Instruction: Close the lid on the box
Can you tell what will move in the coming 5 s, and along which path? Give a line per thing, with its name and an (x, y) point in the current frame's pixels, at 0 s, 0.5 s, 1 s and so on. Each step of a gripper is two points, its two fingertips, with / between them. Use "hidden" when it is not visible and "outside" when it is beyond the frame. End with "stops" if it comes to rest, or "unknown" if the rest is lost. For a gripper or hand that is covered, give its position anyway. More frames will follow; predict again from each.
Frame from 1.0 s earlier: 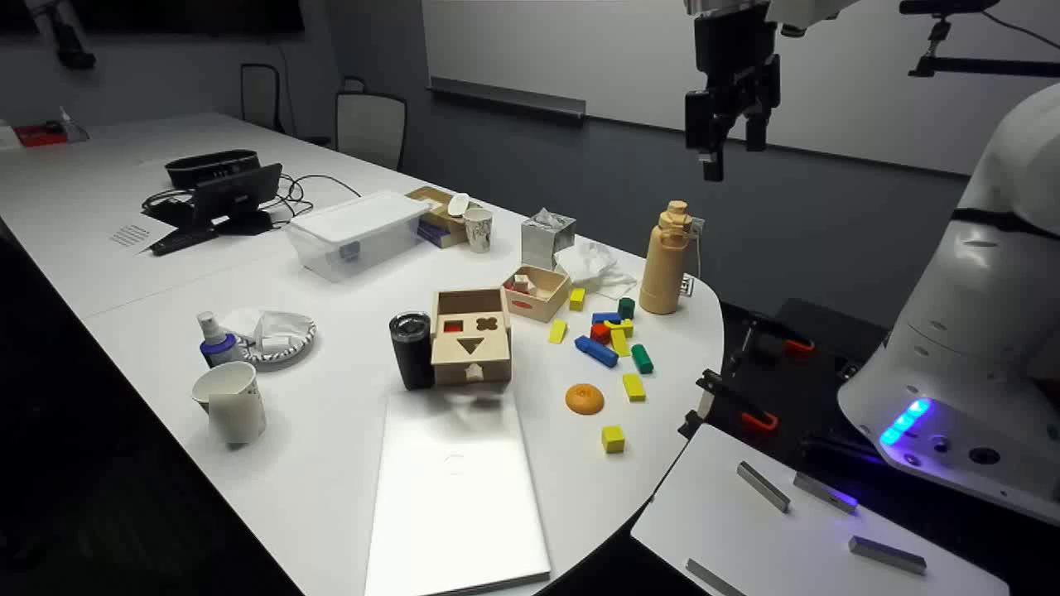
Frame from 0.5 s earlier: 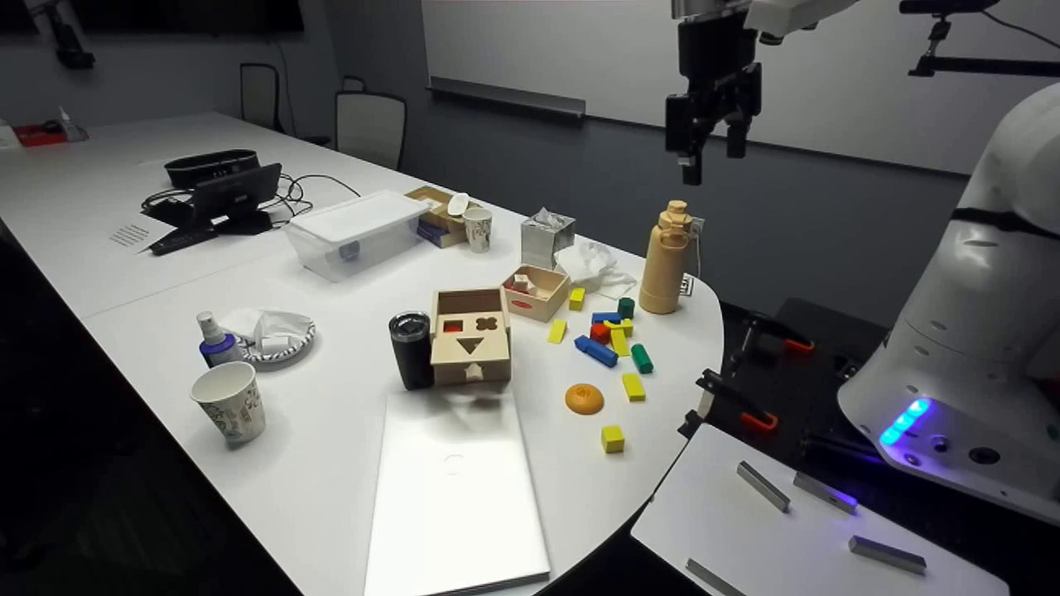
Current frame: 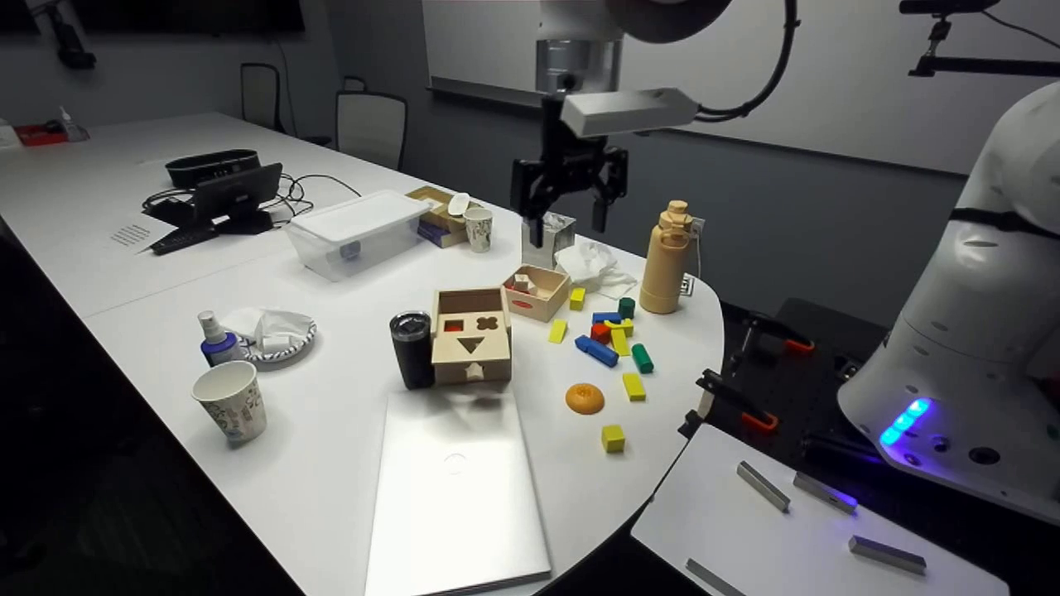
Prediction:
wooden lid with shape cutouts: (470, 338) (470, 338) (470, 338) (470, 338) (470, 338) (470, 334) (470, 326) (472, 316) stops
gripper: (594, 230)/(538, 243) (522, 293)/(464, 299) (491, 348)/(434, 352) (487, 385)/(430, 387) (489, 389)/(435, 389) (492, 379)/(440, 377) (497, 365)/(448, 361) (494, 353)/(446, 348) (492, 347)/(445, 343) (485, 333)/(436, 329) (495, 287)/(443, 288)

